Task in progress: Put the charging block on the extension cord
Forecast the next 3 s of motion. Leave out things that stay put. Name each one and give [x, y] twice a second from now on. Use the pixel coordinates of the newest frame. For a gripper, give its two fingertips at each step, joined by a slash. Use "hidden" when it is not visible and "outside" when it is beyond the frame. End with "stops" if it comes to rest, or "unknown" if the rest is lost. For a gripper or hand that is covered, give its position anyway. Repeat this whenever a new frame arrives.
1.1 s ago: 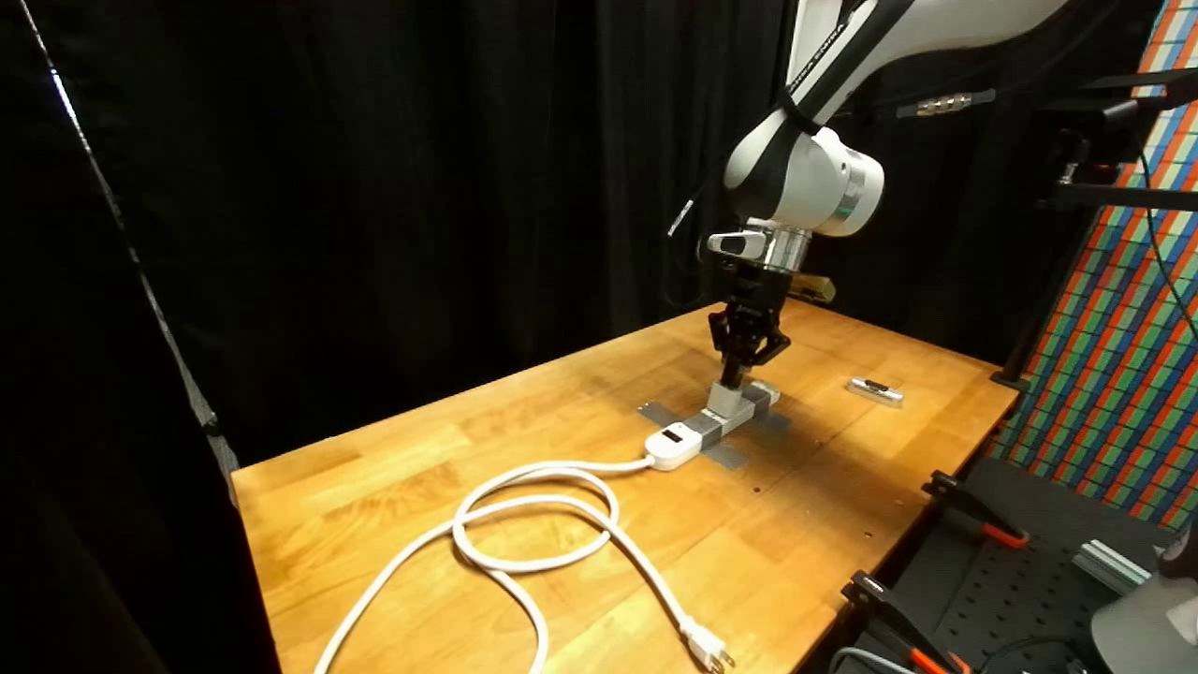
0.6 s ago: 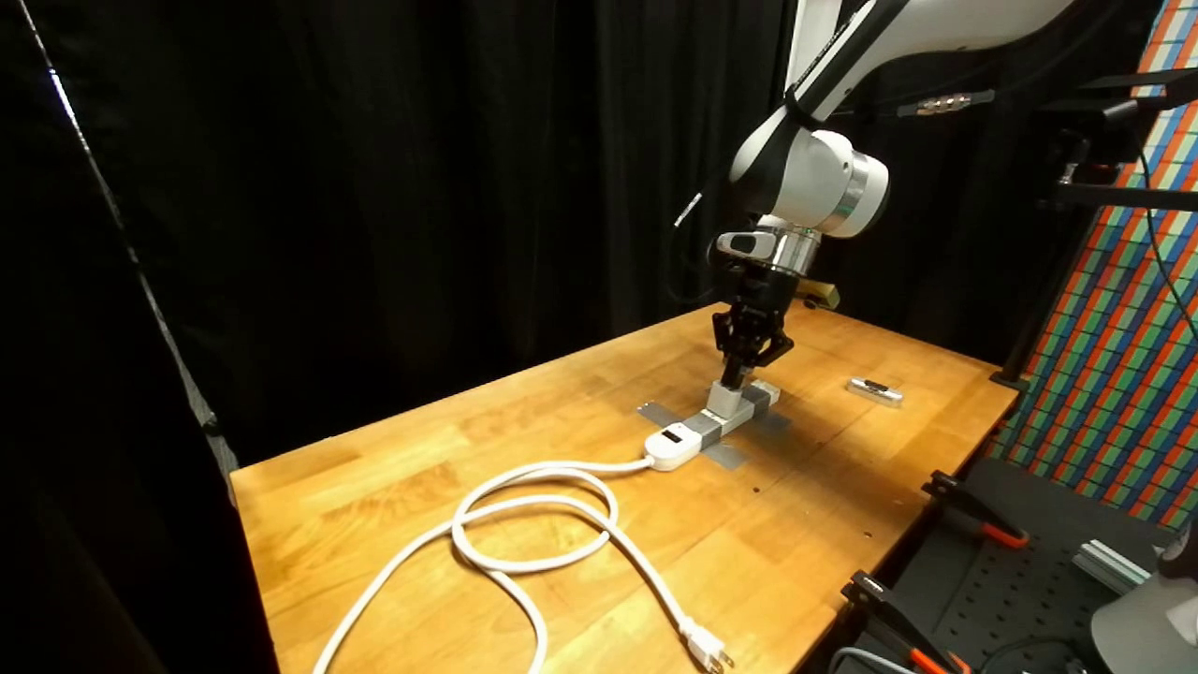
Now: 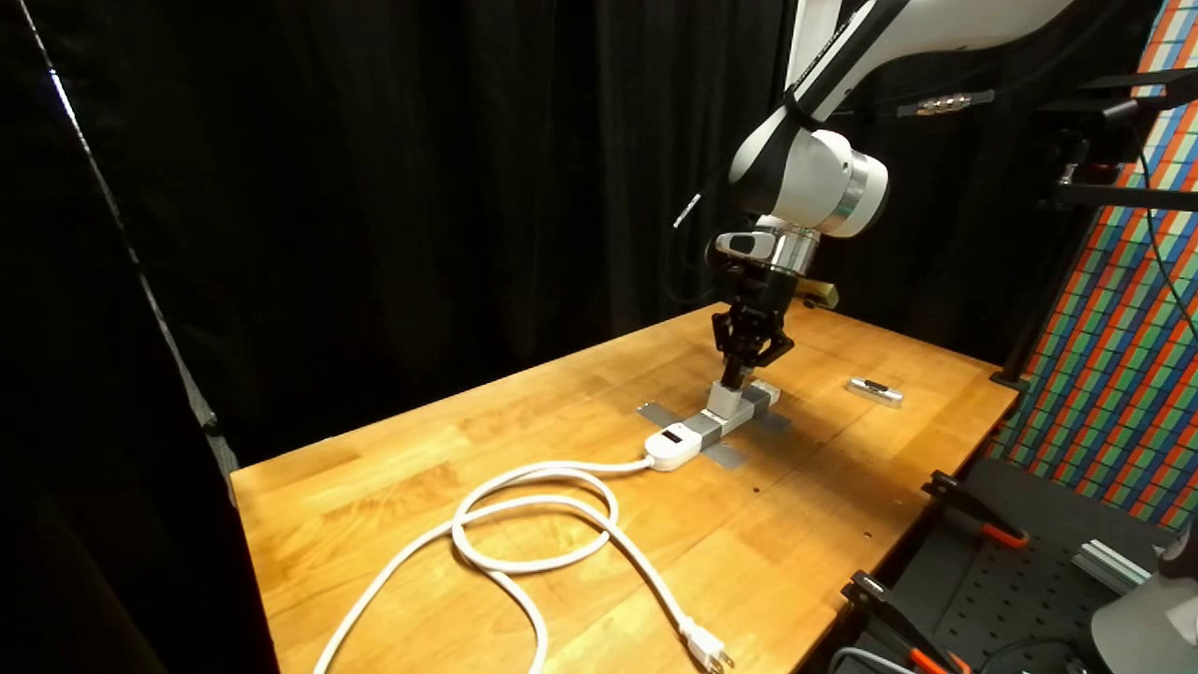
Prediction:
gripper: [728, 387]/[735, 390] [729, 387]/[735, 390] [727, 387]/[734, 390] [727, 387]/[734, 390] [727, 421]/[755, 433] [704, 462]/[762, 486] [683, 375]/[736, 403]

